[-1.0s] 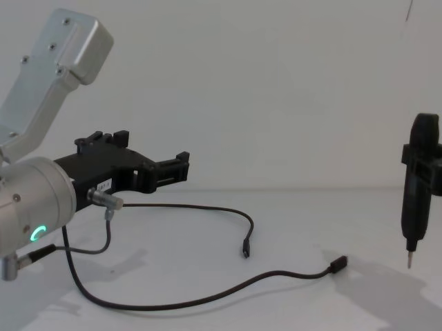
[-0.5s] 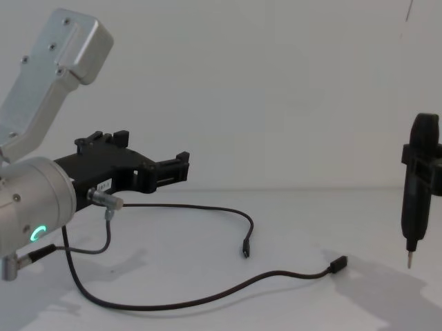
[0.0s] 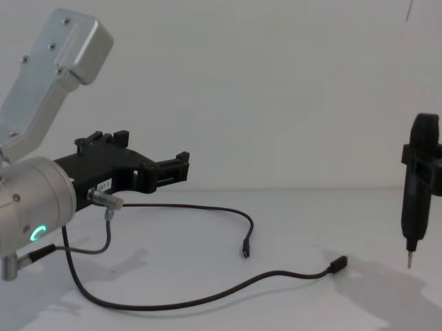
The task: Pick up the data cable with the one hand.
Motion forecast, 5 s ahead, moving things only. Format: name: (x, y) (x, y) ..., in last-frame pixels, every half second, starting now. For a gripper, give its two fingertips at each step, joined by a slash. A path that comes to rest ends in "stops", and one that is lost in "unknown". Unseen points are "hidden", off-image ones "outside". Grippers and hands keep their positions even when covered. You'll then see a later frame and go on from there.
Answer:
black data cable: (195, 263) (195, 263) (195, 263) (195, 263) (195, 263) (195, 263) (195, 263) (193, 262) (191, 261) (190, 259) (188, 251)
black voltage tester pen: (419, 185) (419, 185) (419, 185) (419, 185) (419, 185) (419, 185) (419, 185) (419, 185) (419, 185) (421, 169) (423, 112)
left gripper: (185, 165)/(124, 141) (194, 174)/(134, 149) (216, 199)/(160, 171) (240, 234)/(189, 203) (264, 268)/(217, 234) (278, 277)/(229, 248) (291, 288)/(251, 269) (284, 283)/(259, 271) (278, 279)/(268, 273) (276, 273)/(272, 270) (275, 253)/(271, 249)
right gripper: (407, 154)/(424, 152) (407, 154)/(424, 152) (407, 154)/(424, 152) (407, 154)/(424, 152) (407, 154)/(424, 152) (407, 154)/(424, 152) (407, 154)/(424, 152) (407, 154)/(424, 152) (407, 154)/(424, 152) (410, 139)/(427, 136) (414, 80)/(431, 80)

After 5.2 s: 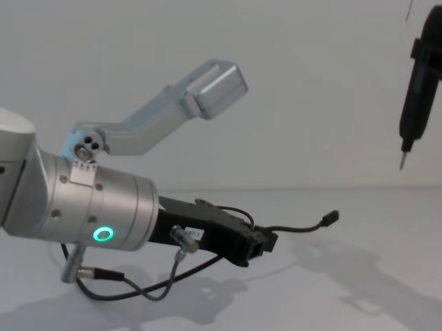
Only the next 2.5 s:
black voltage tester pen: (423, 81) (408, 72) (389, 84) (375, 95) (367, 105) (364, 110)
left gripper: (274, 242)/(269, 237) (269, 229)/(265, 223) (268, 226)/(264, 220) stops
right gripper: (416, 48)/(432, 50) (404, 36)/(420, 39) (385, 50)/(401, 53) (372, 63)/(387, 65) (363, 73)/(379, 76) (361, 79)/(376, 81)

